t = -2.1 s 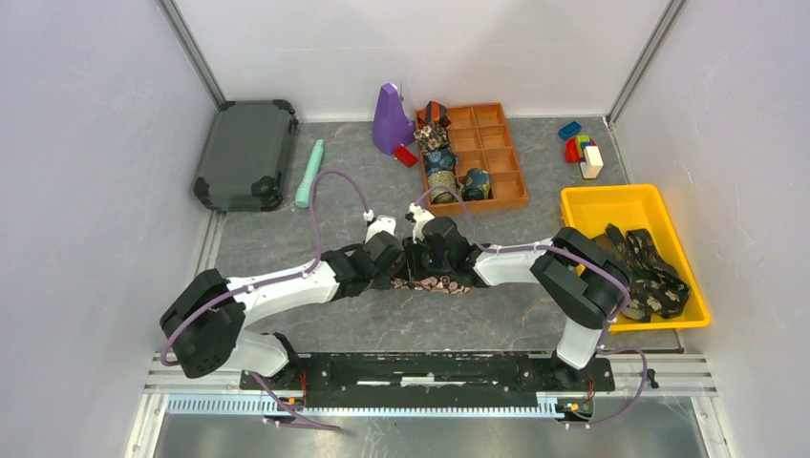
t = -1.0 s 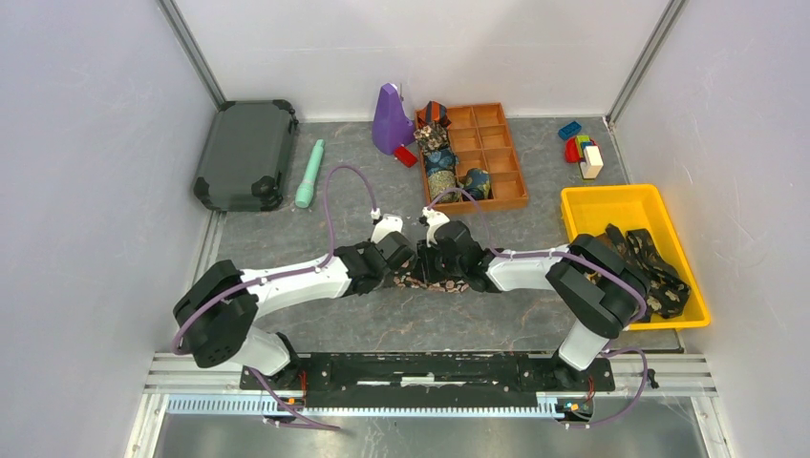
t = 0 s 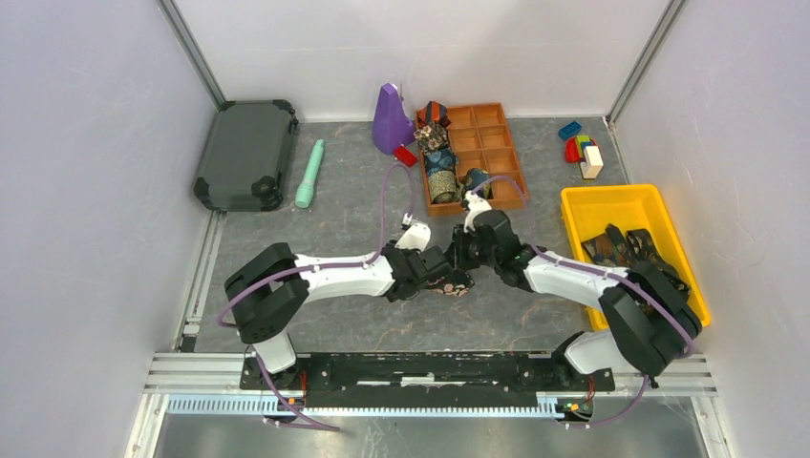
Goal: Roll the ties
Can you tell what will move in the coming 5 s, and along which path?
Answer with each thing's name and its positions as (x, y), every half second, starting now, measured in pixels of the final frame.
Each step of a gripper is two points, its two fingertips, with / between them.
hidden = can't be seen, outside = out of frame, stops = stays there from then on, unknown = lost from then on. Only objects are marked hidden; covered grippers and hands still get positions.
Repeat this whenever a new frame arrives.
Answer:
robot's left gripper: (383, 269)/(389, 271) (391, 273)/(398, 276) (391, 274)/(407, 282) (392, 272)/(417, 282) (376, 265)/(405, 272) (351, 263)/(379, 263) (367, 261)/(393, 260) (373, 264)/(398, 264) (375, 265)/(399, 265) (378, 260)/(402, 260) (383, 257)/(407, 258)
robot's right gripper: (443, 257)/(446, 257) (455, 256)/(459, 255) (455, 256)/(459, 256) (451, 255)/(456, 254) (429, 252)/(446, 249) (394, 257)/(414, 251) (397, 262)/(412, 258) (402, 262)/(413, 259) (407, 259)/(416, 258) (413, 258)/(422, 257) (416, 257)/(423, 256)

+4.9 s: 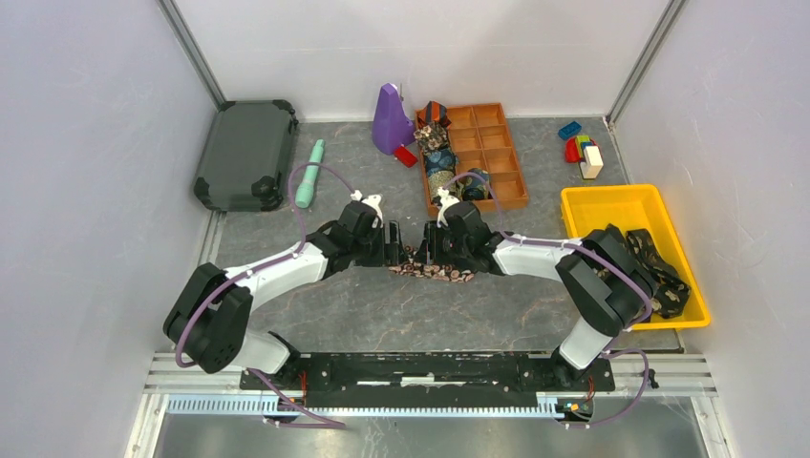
dark floral tie: (430, 269) (430, 268) (430, 266) (432, 264) (433, 266) (431, 267) (421, 270) (410, 272) (403, 269) (398, 269) (396, 270)
robot's left gripper: (382, 258)/(406, 259) (389, 252)/(412, 254) (394, 253)/(414, 255) (402, 251)/(414, 252) (404, 251)/(412, 252) (400, 254)/(408, 255) (394, 254)/(404, 256) (382, 255)/(393, 259) stops
robot's right gripper: (416, 257)/(423, 257) (417, 257)/(424, 256) (418, 255)/(423, 255) (418, 254)/(422, 254) (417, 254)/(427, 253) (423, 254)/(433, 252) (416, 267)/(422, 265) (422, 263)/(427, 262) (442, 257)/(447, 256) (451, 254)/(457, 253) (456, 250)/(462, 250)

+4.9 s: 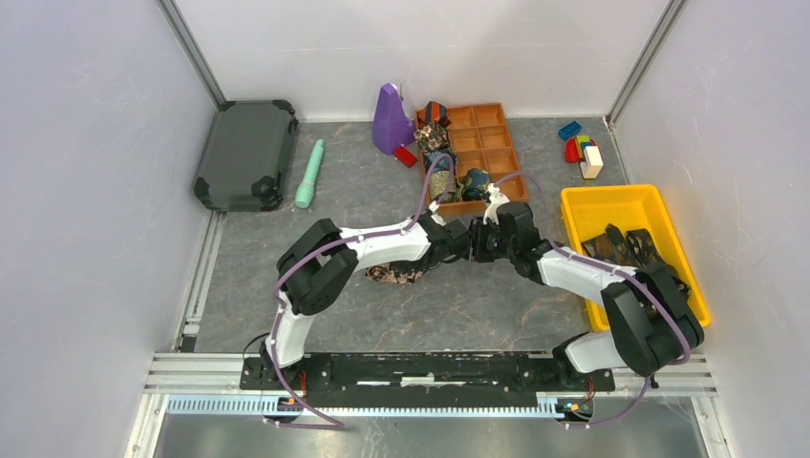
robot's left gripper: (378, 252)/(386, 259) (379, 254)/(392, 266) (380, 252)/(399, 267) (382, 243)/(406, 256) (340, 246)/(367, 250) (332, 263)/(356, 263) (338, 262)/(361, 262) (344, 265)/(366, 266) (352, 271)/(379, 272) (356, 270)/(377, 271) (359, 287)/(370, 287)
robot's right gripper: (456, 251)/(461, 250) (460, 250)/(465, 250) (460, 251)/(466, 250) (456, 250)/(462, 250) (409, 243)/(414, 242) (373, 249)/(378, 248) (381, 263)/(385, 262) (388, 267)/(393, 266) (395, 274)/(399, 272) (391, 270)/(397, 268) (375, 237)/(382, 234)

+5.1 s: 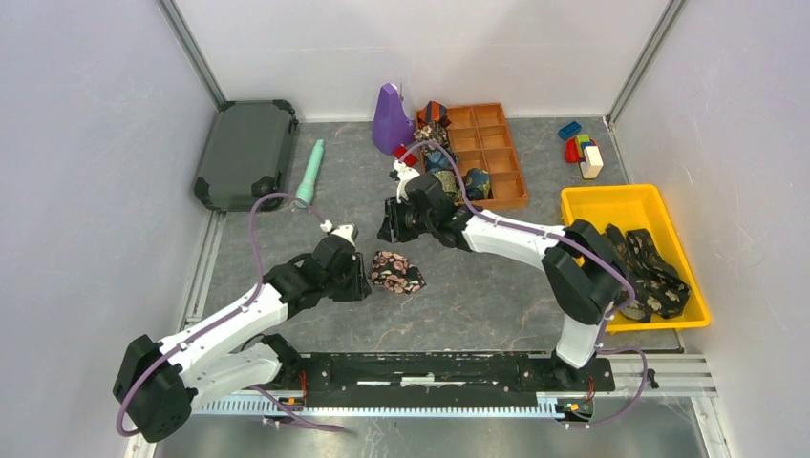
robot's left gripper: (360, 290)/(369, 290) (370, 302)/(377, 301) (381, 294)/(387, 294) (381, 291)/(387, 290) (380, 284)/(387, 283) (371, 285)/(380, 283) (352, 283)/(365, 280) (334, 260)/(348, 257) (329, 252)/(343, 249) (330, 253)/(344, 250) (337, 255)/(362, 250)
robot's right gripper: (380, 234)/(386, 233) (391, 241)/(395, 240) (393, 251)/(397, 250) (393, 257)/(396, 256) (394, 261)/(398, 260) (394, 263)/(398, 262) (408, 249)/(413, 247) (401, 295)/(404, 293) (386, 309)/(388, 308) (399, 287)/(400, 287) (416, 268)/(418, 267)

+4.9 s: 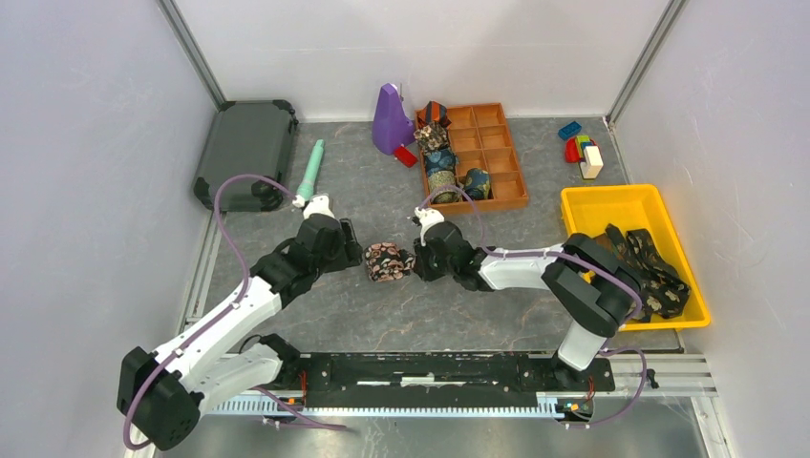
dark floral tie: (389, 262) (390, 262) (391, 262) (391, 262) (392, 262) (393, 262) (394, 262) (394, 262) (398, 263) (404, 258) (410, 240)
robot's left gripper: (336, 253)/(360, 249) (341, 265)/(366, 261) (344, 269)/(368, 264) (352, 268)/(375, 263) (361, 266)/(384, 260) (371, 264)/(392, 258) (381, 264)/(399, 257) (387, 261)/(401, 254) (393, 261)/(402, 257) (397, 263)/(405, 260) (408, 236)/(414, 234)
robot's right gripper: (415, 268)/(416, 268) (401, 256)/(410, 250) (385, 248)/(396, 243) (394, 255)/(402, 252) (400, 254)/(407, 251) (402, 254)/(408, 252) (404, 255)/(410, 253) (409, 260)/(414, 258) (411, 259)/(417, 257) (431, 244)/(453, 237) (427, 254)/(440, 247)

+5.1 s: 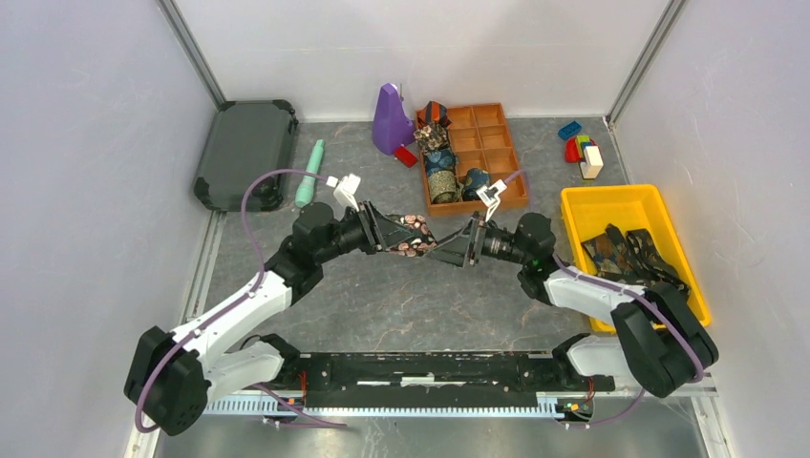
dark floral tie: (411, 235) (411, 234) (409, 229) (407, 226) (406, 229) (406, 231) (406, 231) (404, 229) (418, 211) (471, 164) (504, 152)
robot's left gripper: (408, 233)/(414, 232) (408, 232)/(414, 231) (410, 227)/(415, 226) (410, 224)/(415, 224) (408, 229)/(413, 229) (406, 232)/(412, 234) (395, 232)/(409, 236) (380, 230)/(402, 233) (347, 224)/(377, 222) (300, 239)/(336, 237) (295, 252)/(331, 251)
robot's right gripper: (427, 254)/(433, 246) (430, 243)/(424, 249) (419, 242)/(413, 242) (411, 241)/(406, 239) (405, 242)/(404, 241) (405, 246)/(404, 245) (403, 246)/(404, 245) (404, 245)/(406, 243) (412, 226)/(417, 223) (470, 180)/(477, 179) (503, 154)/(512, 155)

